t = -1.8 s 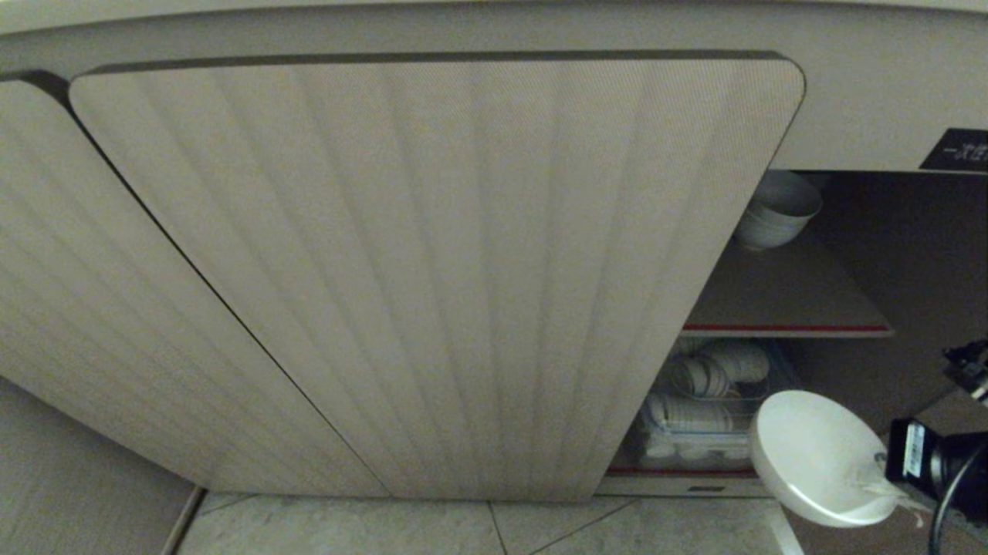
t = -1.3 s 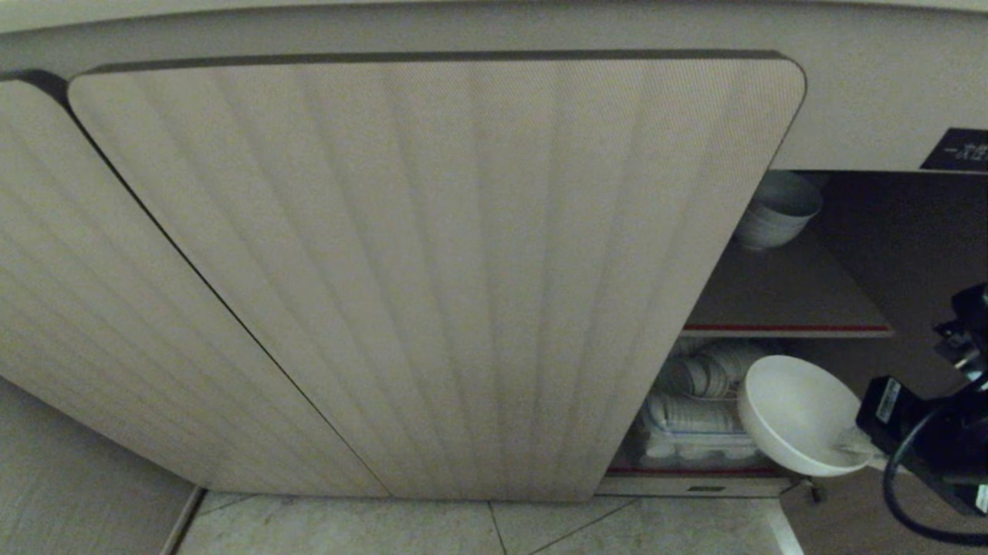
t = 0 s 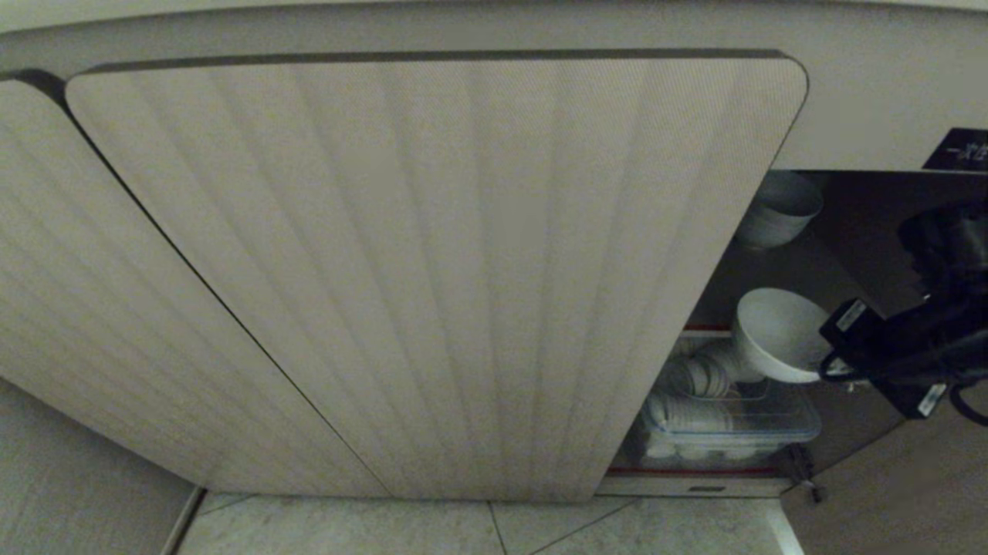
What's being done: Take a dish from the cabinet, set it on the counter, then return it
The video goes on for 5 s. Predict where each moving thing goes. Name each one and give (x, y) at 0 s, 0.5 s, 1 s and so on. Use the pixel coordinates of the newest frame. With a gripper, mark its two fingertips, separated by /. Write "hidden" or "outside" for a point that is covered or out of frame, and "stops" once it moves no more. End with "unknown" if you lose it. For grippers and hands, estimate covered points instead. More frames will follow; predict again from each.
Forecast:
white bowl: (784, 336) (777, 319) (768, 308) (764, 303) (755, 294) (752, 289) (749, 283) (746, 280) (744, 276) stops
robot's right gripper: (814, 364)/(820, 370) (806, 344)/(812, 349) (797, 332)/(802, 337) (792, 330)/(797, 335) (783, 316)/(788, 320) (777, 307)/(781, 312) (772, 299)/(776, 303) (766, 304)/(771, 308) (763, 301)/(767, 305) stops

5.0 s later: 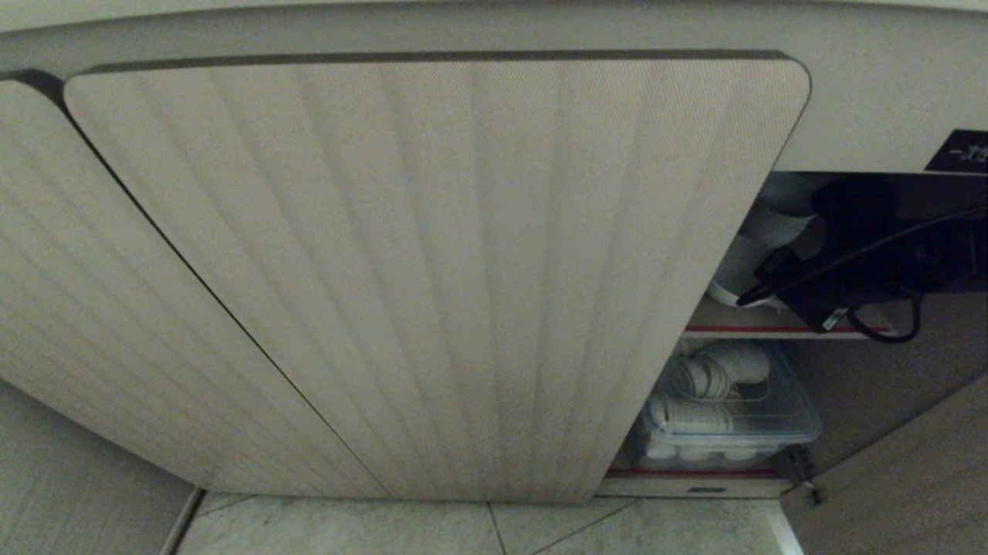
robot's right gripper: (759, 297)/(763, 301) (752, 294)/(769, 309) (739, 279)/(779, 313) (739, 272)/(789, 312) (745, 265)/(803, 304) (751, 258)/(812, 296) (755, 246)/(817, 282) (761, 243)/(830, 270) (764, 247)/(838, 266) (782, 247)/(860, 267) (804, 260)/(888, 282)

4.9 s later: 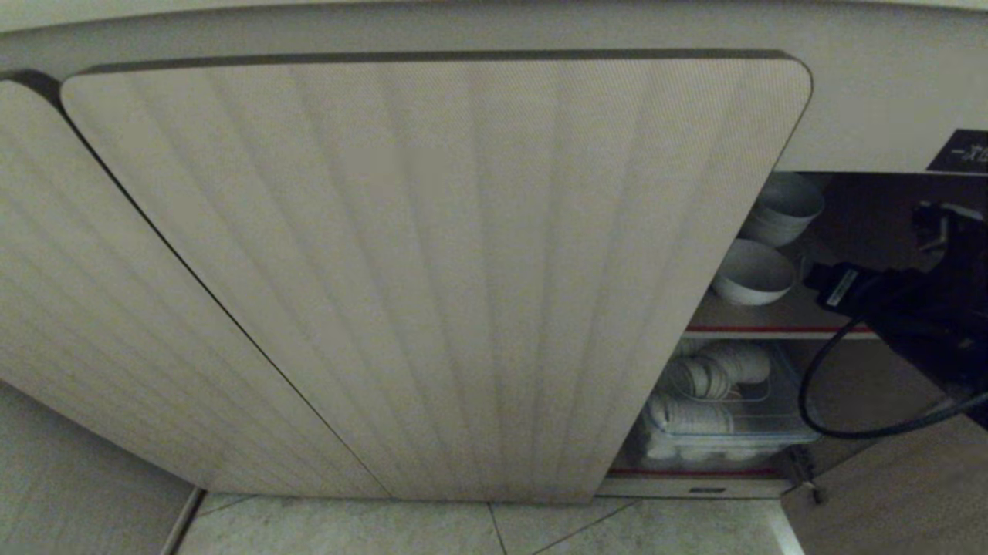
robot's right gripper: (798, 258)/(880, 279) (816, 271)/(902, 295) (829, 278)/(918, 302) (842, 293)/(938, 315) (861, 308)/(960, 331) (874, 313)/(955, 330) (919, 320)/(923, 321) (924, 322)/(927, 323) (939, 332)/(943, 333) (983, 388)/(986, 389) outside

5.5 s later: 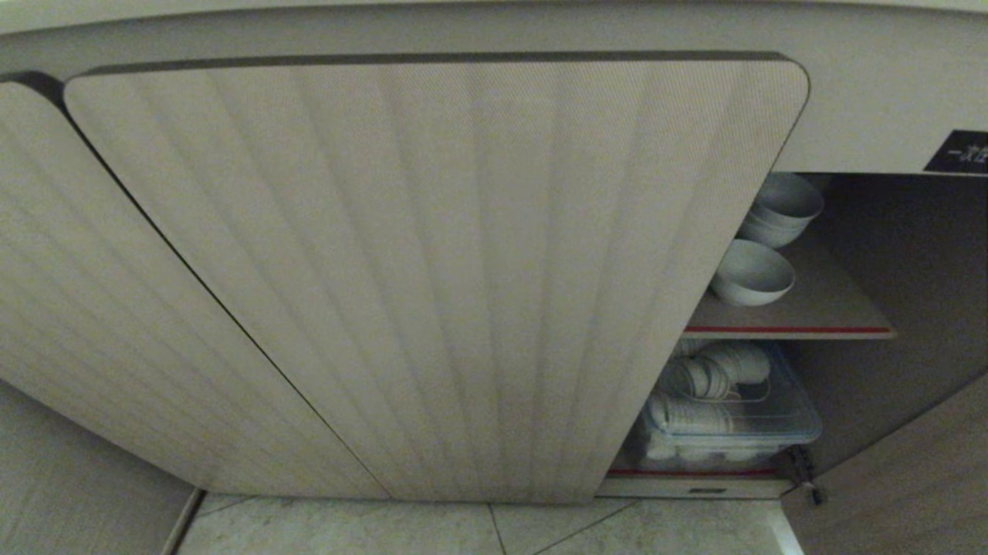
white bowl: (752, 273) (752, 273) (752, 273) (752, 273) (752, 273) (752, 273) (752, 273) (752, 273) (752, 273) (752, 273) (733, 251)

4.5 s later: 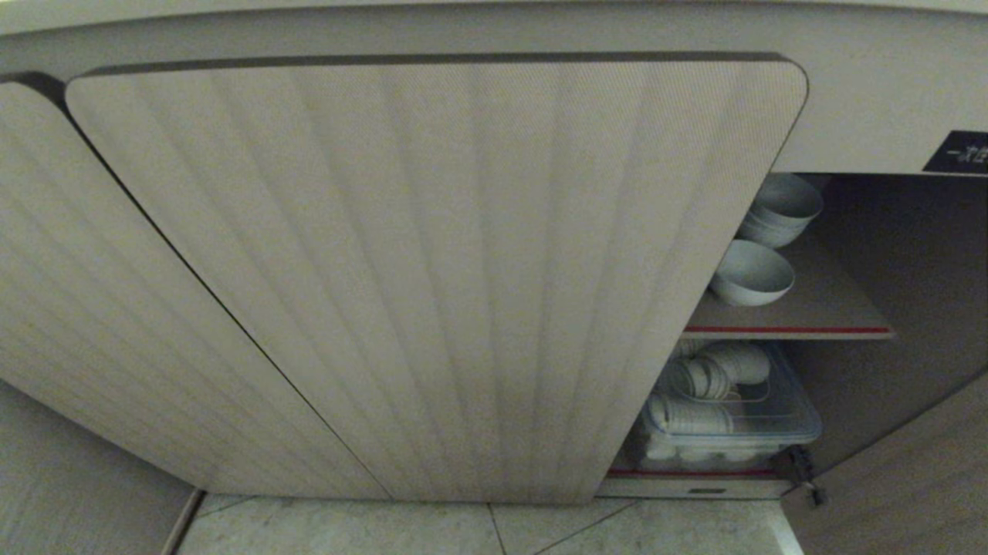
white bowl: (752, 273) (732, 250) (709, 217) (690, 190) (679, 176) (677, 176) (665, 175) (647, 174) (606, 175) (588, 176) (590, 176)

